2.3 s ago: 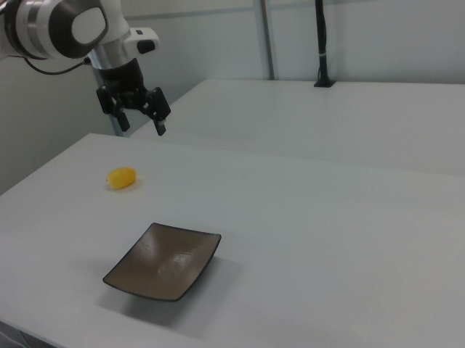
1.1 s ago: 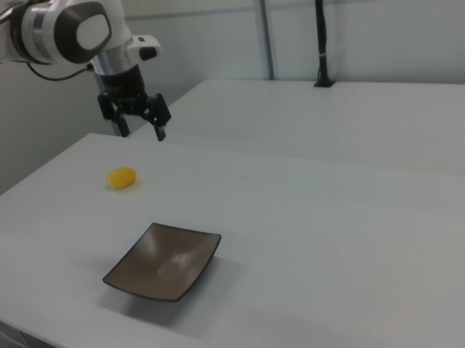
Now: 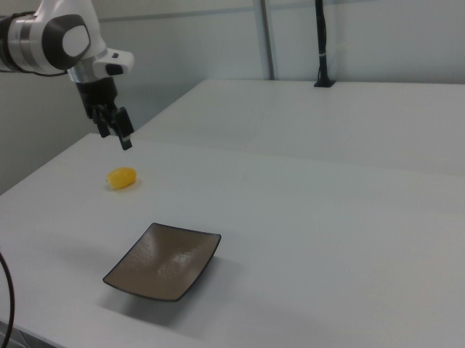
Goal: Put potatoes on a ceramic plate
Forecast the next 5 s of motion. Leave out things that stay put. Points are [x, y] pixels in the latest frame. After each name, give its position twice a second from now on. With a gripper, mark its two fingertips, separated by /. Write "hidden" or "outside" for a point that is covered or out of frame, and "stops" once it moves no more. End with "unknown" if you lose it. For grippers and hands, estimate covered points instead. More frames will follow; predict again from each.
yellow potato: [121, 178] [121, 178] [121, 178] [121, 178] [121, 178] [121, 178] [121, 178] [121, 178] [121, 177] [119, 171] [116, 165]
gripper: [128, 148]/[108, 137] [108, 139]/[95, 126] [105, 135]/[94, 120] [109, 137]/[96, 121] [114, 154]/[100, 138] [119, 166]/[104, 152] [124, 178]/[109, 165] [130, 180]/[113, 170] [131, 178]/[115, 169] [131, 181]/[118, 174] [128, 175]/[115, 168]

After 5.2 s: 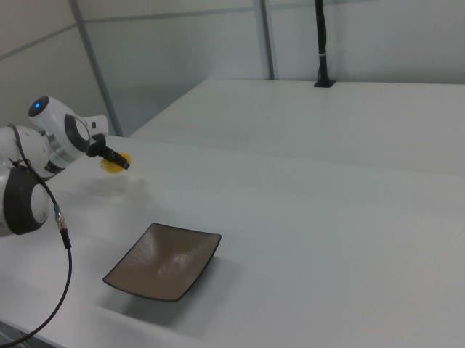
yellow potato: [116, 162] [110, 134] [108, 117] [112, 118] [122, 134] [139, 173] [153, 216] [159, 240] [163, 260] [164, 266] [163, 266]
gripper: [127, 166]/[113, 159] [124, 133]/[111, 125] [115, 118]/[104, 108] [119, 121]/[104, 112] [138, 136]/[114, 131] [159, 178]/[131, 175] [173, 218]/[145, 216] [177, 246]/[150, 244] [181, 254]/[149, 252] [184, 243]/[150, 241] [176, 177]/[140, 175]

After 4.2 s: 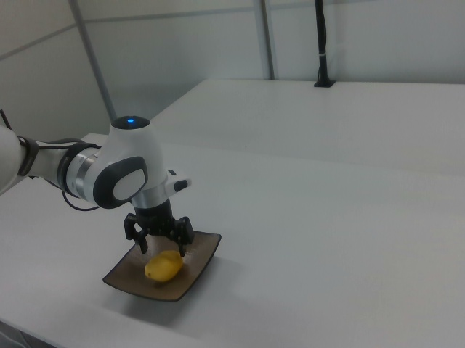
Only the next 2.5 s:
gripper: [183, 253]/[148, 251] [183, 222]/[148, 220] [167, 161]/[131, 158] [152, 140]/[118, 135] [161, 137]/[128, 131] [169, 138]/[137, 132]

